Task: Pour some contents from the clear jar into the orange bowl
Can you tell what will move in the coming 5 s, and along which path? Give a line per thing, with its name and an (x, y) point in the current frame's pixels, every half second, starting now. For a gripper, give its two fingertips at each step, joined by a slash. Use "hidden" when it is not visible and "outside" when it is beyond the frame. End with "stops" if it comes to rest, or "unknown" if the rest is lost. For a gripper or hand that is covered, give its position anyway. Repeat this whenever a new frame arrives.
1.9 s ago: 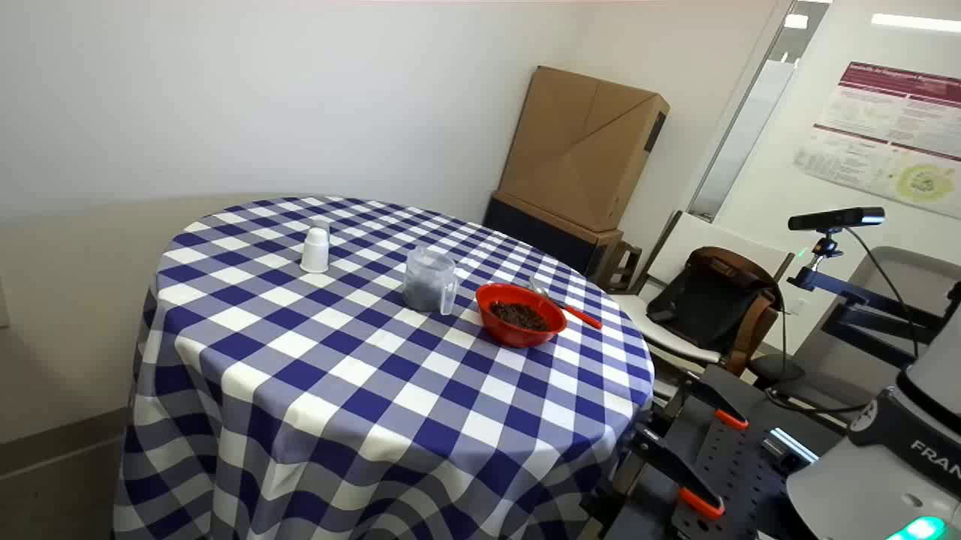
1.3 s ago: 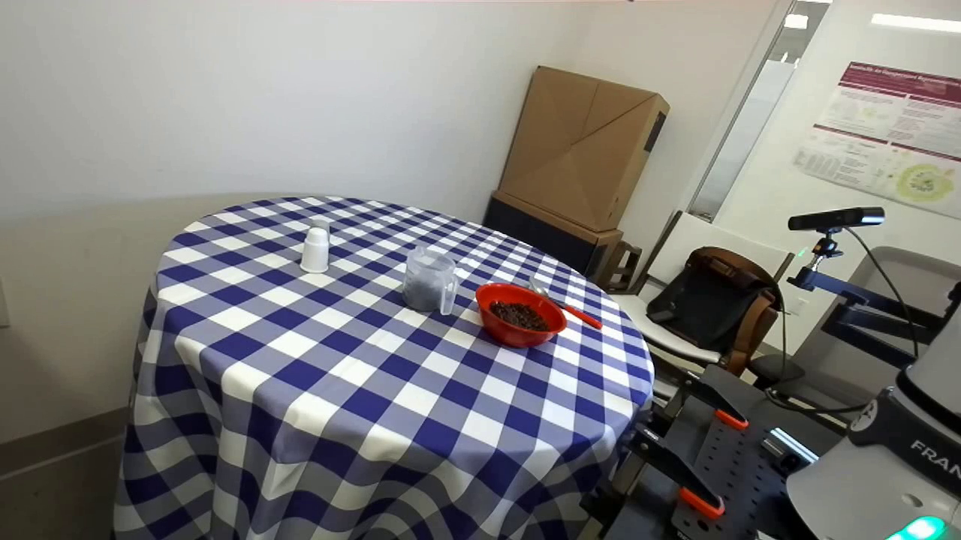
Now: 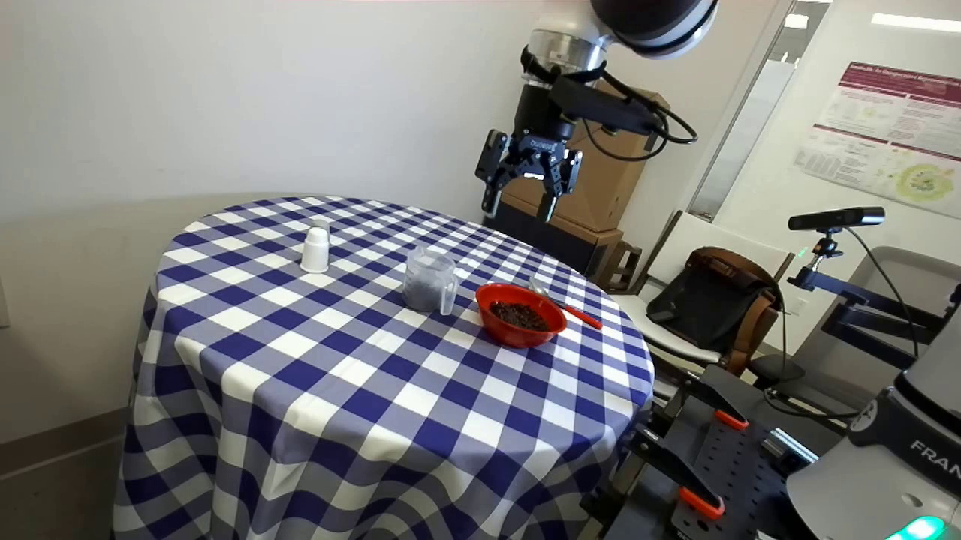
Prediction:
clear plastic measuring jug: (429, 282) (429, 282) (429, 282) (429, 282) (418, 277) (413, 270) (417, 247) (422, 219) (473, 203) (527, 188) (559, 228)
gripper: (538, 218)/(490, 215) (515, 261)/(469, 263) (476, 272)/(428, 274) (458, 274)/(410, 276) (429, 276)/(404, 276) (427, 272)/(413, 272) (422, 258)/(407, 257) (426, 211)/(410, 206) (464, 145)/(448, 135) (544, 148)/(528, 137) (571, 199)/(555, 189)

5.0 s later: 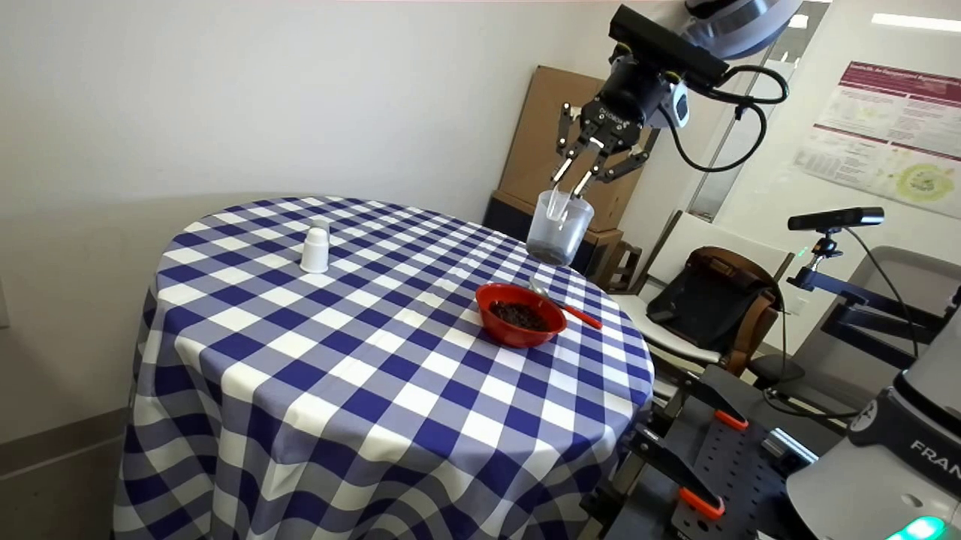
clear plastic measuring jug: (559, 228) (560, 245) (541, 245) (550, 233) (559, 222) (564, 233) (570, 244) (570, 247) (567, 243) (563, 235) (559, 224)
gripper: (571, 199)/(555, 189) (572, 217)/(558, 207) (551, 216)/(539, 206) (556, 208)/(542, 197) (586, 192)/(570, 182) (600, 200)/(587, 193) (606, 220)/(598, 217) (606, 225)/(603, 227) (596, 220)/(599, 225) (591, 199)/(597, 205) (581, 190)/(590, 197)

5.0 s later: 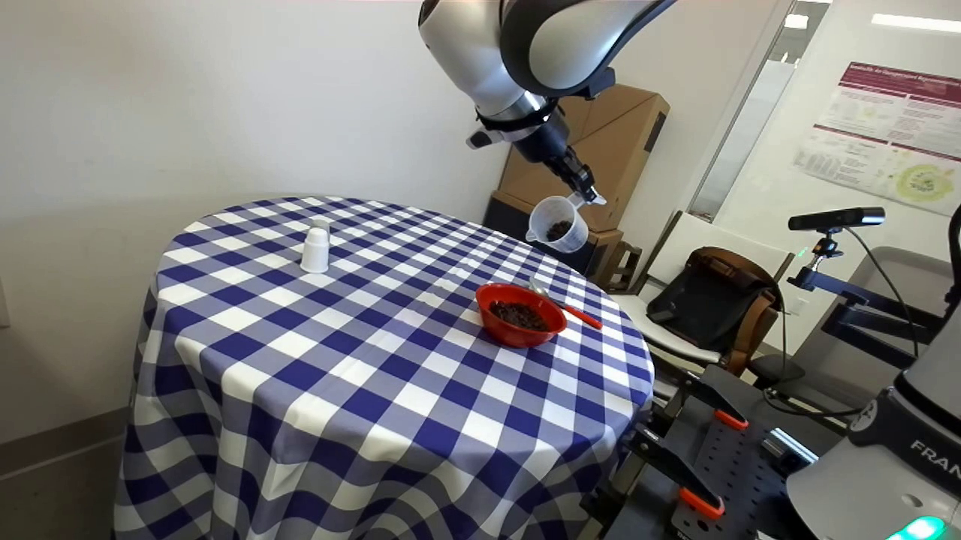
clear plastic measuring jug: (559, 224) (557, 224) (552, 222) (542, 215) (536, 208) (536, 202) (540, 196) (543, 192) (541, 181) (537, 170) (535, 165)
gripper: (581, 190)/(590, 197) (577, 188)/(587, 194) (572, 185)/(583, 192) (556, 177)/(569, 183) (549, 170)/(562, 175) (547, 159)/(561, 165) (547, 155)/(562, 160) (546, 152)/(561, 156) (549, 150)/(564, 153) (546, 144)/(561, 146) (544, 141)/(558, 143)

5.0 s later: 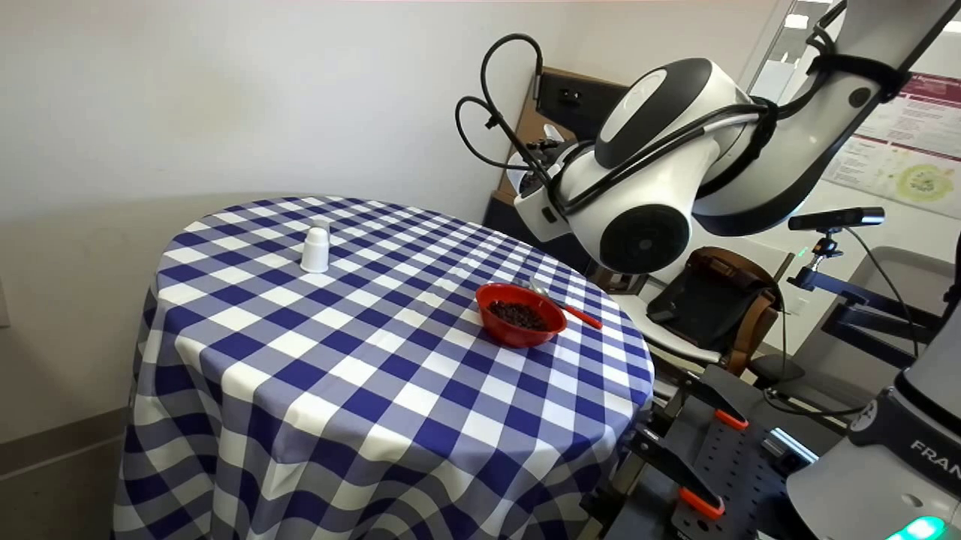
clear plastic measuring jug: (535, 165) (531, 163) (529, 161) (530, 162) (546, 170) (564, 197) (574, 223) (571, 242) (540, 226) (487, 201) (432, 189)
gripper: (544, 141)/(558, 143) (540, 138)/(555, 140) (537, 133)/(551, 136) (538, 133)/(553, 136) (555, 143)/(570, 147) (578, 161)/(591, 167) (596, 188)/(608, 196) (600, 214)/(609, 224) (571, 204)/(575, 213) (530, 157)/(528, 159) (473, 162)/(465, 158)

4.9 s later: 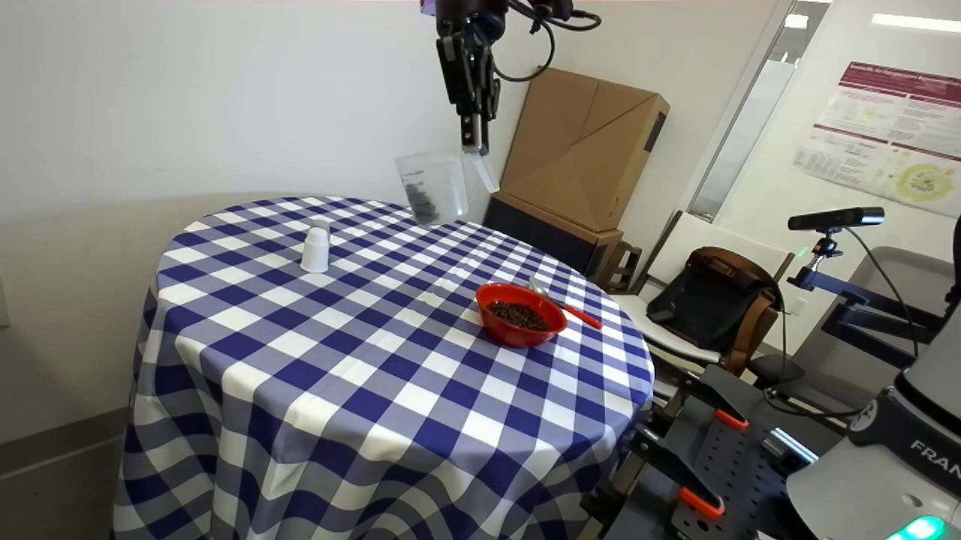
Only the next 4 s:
clear plastic measuring jug: (435, 187) (409, 196) (418, 197) (467, 249) (470, 266) (448, 314) (450, 343) stops
gripper: (482, 157)/(474, 155) (443, 188)/(432, 183) (445, 198)/(435, 196) (496, 267)/(486, 268) (497, 280)/(486, 281) (476, 328)/(462, 329) (480, 359)/(465, 361) (493, 354)/(462, 357) (481, 255)/(427, 238)

